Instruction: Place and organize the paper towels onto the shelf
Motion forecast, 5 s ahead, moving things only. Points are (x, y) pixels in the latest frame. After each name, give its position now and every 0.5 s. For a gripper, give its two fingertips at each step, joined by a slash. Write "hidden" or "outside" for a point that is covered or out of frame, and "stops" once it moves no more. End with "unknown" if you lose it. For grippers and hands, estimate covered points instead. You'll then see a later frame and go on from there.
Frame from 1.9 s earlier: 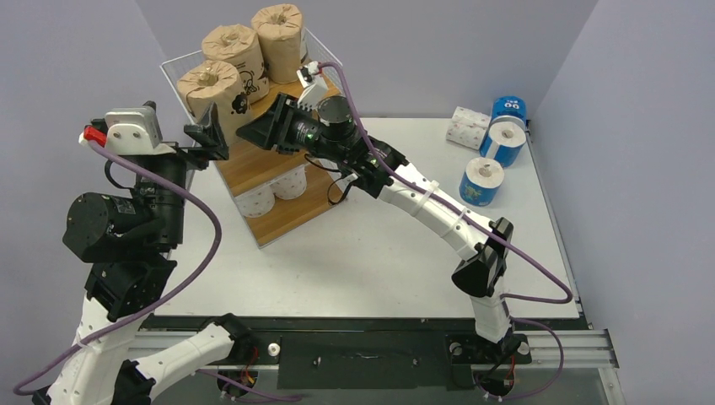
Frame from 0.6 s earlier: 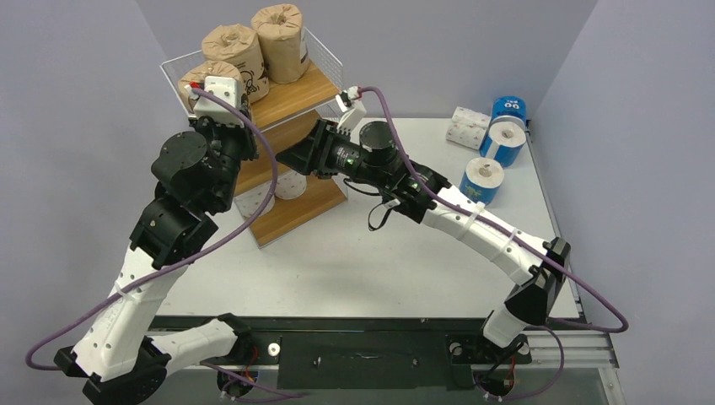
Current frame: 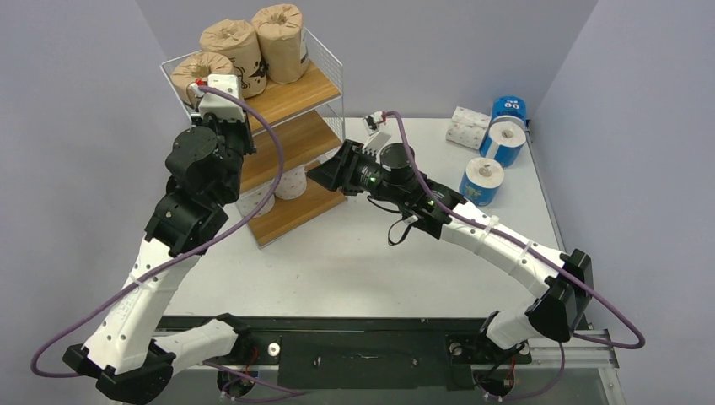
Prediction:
robot's left gripper: (232, 110)/(239, 110) (227, 108)/(235, 108) (224, 109)/(245, 109) (213, 111)/(245, 112) (277, 123)/(311, 135) (349, 193)/(378, 210) (350, 246)/(376, 260) (335, 254)/(360, 265) (322, 251)/(351, 259) (313, 249)/(343, 253) (308, 250)/(338, 254)
robot's right gripper: (309, 173)/(317, 174) (319, 175)/(326, 177) (322, 175)/(330, 177) (329, 181)/(346, 182) (377, 195)/(402, 196) (416, 216)/(444, 222) (438, 211)/(461, 223) (486, 169)/(503, 189) (496, 167)/(511, 185) (487, 172)/(501, 187) (487, 177)/(494, 185)

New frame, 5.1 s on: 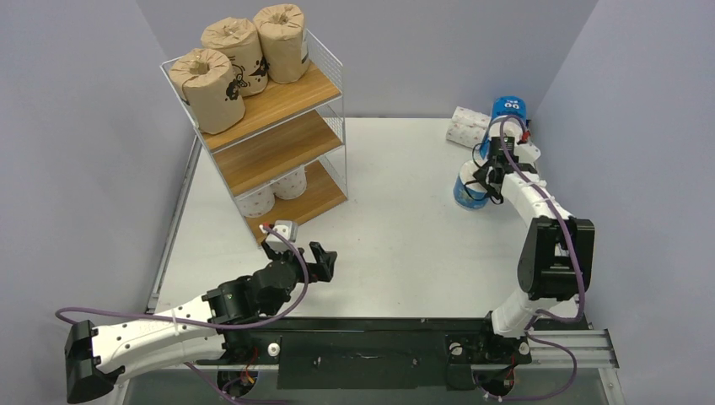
blue-wrapped paper roll: (473, 185) (431, 177) (375, 181) (344, 165) (323, 152) (314, 148) (311, 147) (310, 144) (309, 141) (306, 137) (301, 129)
robot's left gripper: (305, 249)/(335, 252) (291, 249)/(320, 250) (295, 239)/(324, 243) (290, 215)/(322, 224) (292, 197)/(329, 208) (287, 175)/(325, 181) (290, 162)/(328, 167) (291, 157)/(325, 160) (286, 153)/(320, 154) (283, 145)/(317, 144) (278, 139)/(311, 137)
robot's right gripper: (482, 179)/(489, 187) (438, 175)/(448, 181) (381, 173)/(393, 176) (347, 159)/(358, 161) (331, 143)/(342, 146) (321, 142)/(332, 145) (319, 141)/(330, 144) (319, 137)/(330, 140) (310, 133)/(330, 139) (332, 122)/(352, 130) (356, 156)/(372, 161)

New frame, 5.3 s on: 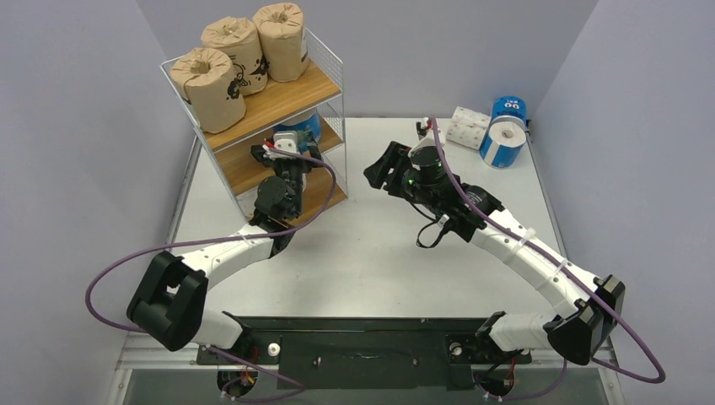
robot's left gripper: (278, 135)/(311, 133) (278, 132)/(310, 130) (278, 131)/(312, 129) (278, 156)/(314, 157) (300, 198)/(334, 209) (337, 235)/(368, 250) (323, 246)/(355, 249) (313, 260)/(342, 266) (301, 259)/(329, 263) stops
robot's right gripper: (365, 171)/(380, 176) (382, 191)/(396, 195) (394, 191)/(409, 195) (408, 186)/(424, 190) (425, 187)/(446, 196) (464, 186)/(480, 204) (508, 157)/(518, 177) (512, 145)/(522, 165) (516, 129)/(524, 146) (507, 135)/(514, 149) (508, 137)/(514, 150)

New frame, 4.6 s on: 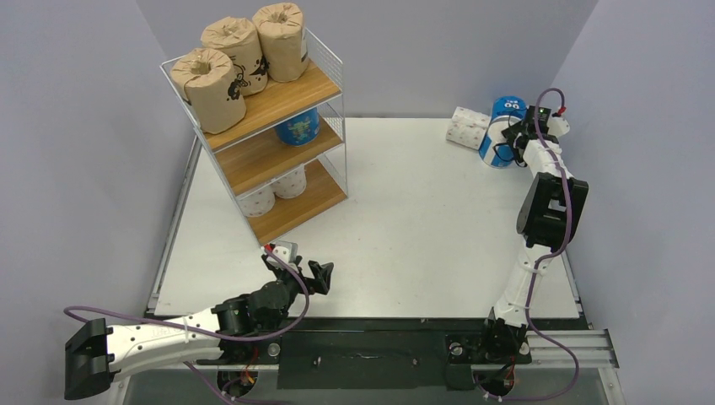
blue-wrapped roll with white stripe: (500, 143) (500, 145) (480, 150) (427, 164) (362, 169) (328, 154) (320, 143) (318, 141) (315, 138) (314, 135) (313, 132)
robot's left gripper: (303, 257)/(332, 263) (302, 256)/(331, 262) (300, 254)/(328, 259) (285, 248)/(313, 248) (278, 230)/(309, 233) (286, 211)/(321, 218) (276, 181)/(313, 183) (286, 166)/(323, 168) (291, 158)/(326, 158) (287, 153)/(322, 151) (287, 149)/(322, 147)
robot's right gripper: (507, 136)/(513, 148) (508, 138)/(513, 148) (501, 156)/(506, 166) (448, 152)/(457, 160) (371, 162)/(382, 166) (336, 145)/(348, 149) (328, 136)/(339, 140) (325, 134)/(337, 138) (322, 129)/(333, 134) (319, 119)/(334, 127) (327, 126)/(342, 134)

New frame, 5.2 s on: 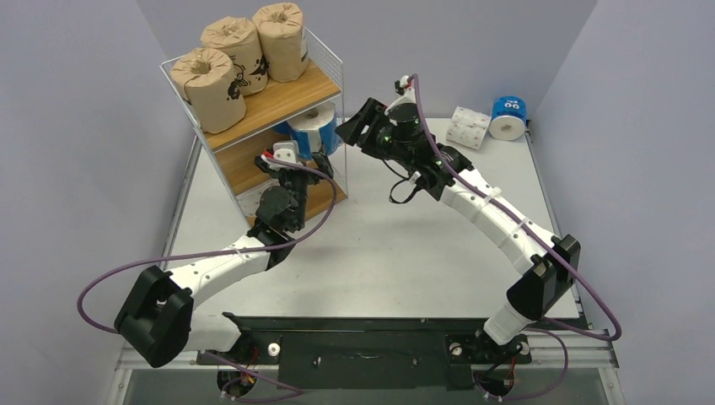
robot's left gripper: (287, 146)/(322, 143) (291, 143)/(326, 141) (285, 143)/(320, 140) (280, 154)/(315, 154) (303, 184)/(337, 195) (317, 242)/(344, 255) (325, 274)/(352, 289) (327, 274)/(354, 289) (320, 269)/(348, 283) (315, 264)/(345, 277) (311, 257)/(341, 266)
robot's right gripper: (338, 128)/(351, 136) (351, 135)/(364, 142) (357, 130)/(370, 137) (358, 132)/(371, 139) (378, 138)/(390, 145) (363, 143)/(372, 147) (362, 141)/(370, 145) (415, 130)/(427, 140) (499, 133)/(510, 155) (513, 123)/(516, 147) (512, 105)/(508, 128)

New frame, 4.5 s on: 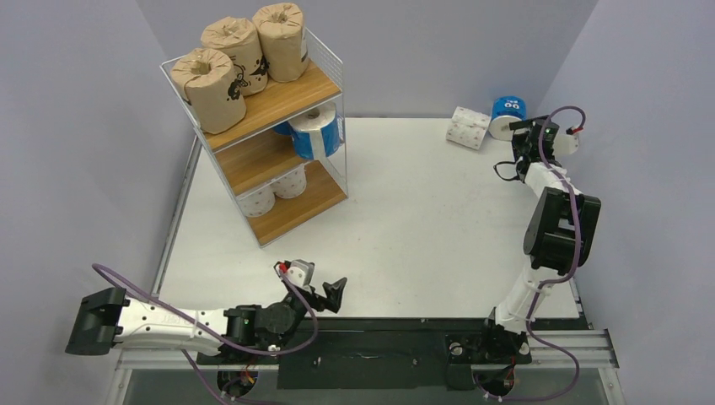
blue-wrapped roll with cartoon eyes: (508, 117) (508, 117) (507, 117) (507, 117) (506, 118) (504, 123) (500, 124) (476, 119) (419, 172) (393, 220) hidden
white dotted paper roll: (468, 128) (468, 128) (468, 128) (468, 128) (467, 128) (465, 130) (463, 134) (458, 148) stops
robot's left gripper: (315, 264)/(345, 277) (311, 257)/(341, 265) (315, 255)/(344, 265) (315, 253)/(345, 263) (319, 250)/(348, 259) (321, 247)/(350, 256) (315, 243)/(343, 251) (308, 249)/(333, 255) (288, 246)/(316, 249) (280, 236)/(310, 240) (285, 241)/(315, 246)
robot's right gripper: (513, 123)/(516, 146) (512, 105)/(508, 128) (511, 106)/(506, 127) (509, 104)/(504, 125) (508, 102)/(503, 121) (507, 109)/(504, 118) (503, 116)/(500, 125) (480, 109)/(480, 118) (417, 172)/(427, 176) (375, 244)/(386, 238) (361, 272)/(370, 263)

